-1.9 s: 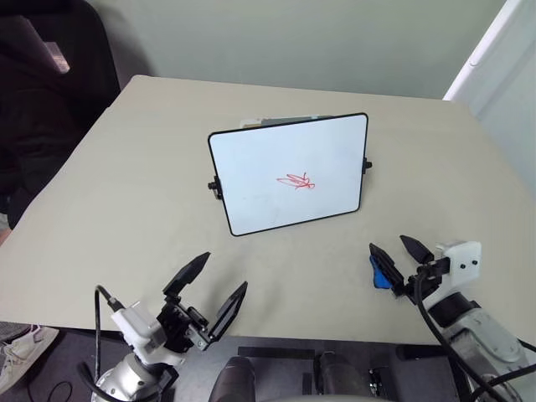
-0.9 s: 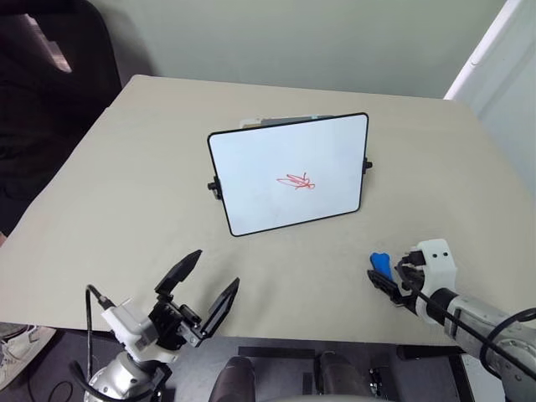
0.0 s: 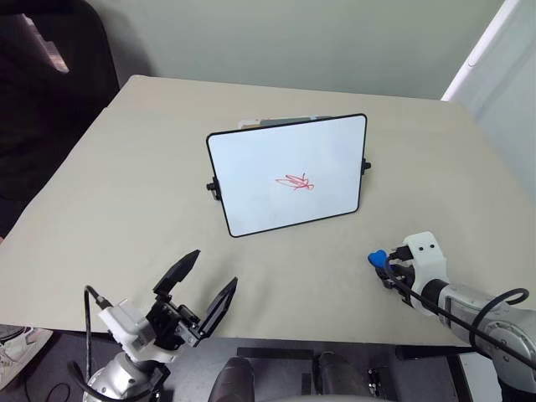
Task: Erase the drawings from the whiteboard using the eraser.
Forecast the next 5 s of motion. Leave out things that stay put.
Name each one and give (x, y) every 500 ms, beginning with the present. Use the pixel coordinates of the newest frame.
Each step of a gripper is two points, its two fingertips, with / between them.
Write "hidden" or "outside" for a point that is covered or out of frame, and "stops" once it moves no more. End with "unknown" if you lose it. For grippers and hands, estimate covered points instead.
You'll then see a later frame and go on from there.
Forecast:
blue eraser: (384, 267) (355, 221) (327, 184) (305, 161) (309, 182) (314, 175) (311, 178) (309, 187) (310, 161) (305, 191) (298, 194)
right gripper: (376, 270)/(390, 265) (347, 224)/(361, 218) (320, 187)/(334, 181) (298, 165)/(312, 157) (302, 185)/(315, 179) (308, 179)/(320, 172) (304, 181)/(317, 174) (303, 191)/(315, 184) (303, 165)/(316, 158) (298, 195)/(311, 188) (291, 198)/(304, 191)

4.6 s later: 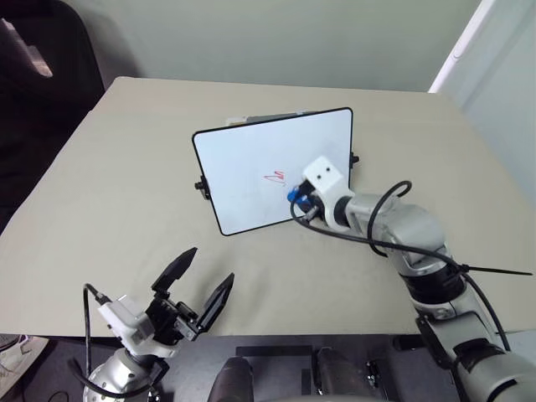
blue eraser: (304, 201) (296, 193) (288, 184) (293, 193) (287, 180) (287, 191) (274, 176) (279, 192) (284, 185) (285, 185) (288, 163)
right gripper: (297, 204)/(310, 198) (290, 196)/(302, 189) (282, 188)/(295, 181) (286, 197)/(299, 190) (281, 184)/(293, 177) (282, 195)/(294, 188) (268, 180)/(281, 173) (273, 195)/(286, 188) (278, 188)/(291, 182) (279, 188)/(292, 182) (282, 167)/(295, 160)

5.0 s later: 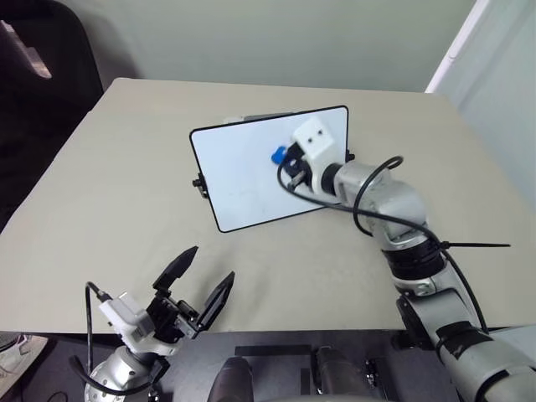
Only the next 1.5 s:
blue eraser: (288, 163) (311, 181) (336, 190) (364, 193)
left gripper: (198, 246)/(234, 271) (199, 246)/(235, 271) (204, 248)/(240, 275) (208, 250)/(244, 277)
right gripper: (282, 167)/(295, 160) (305, 184)/(318, 177) (329, 193)/(342, 186) (356, 197)/(370, 189)

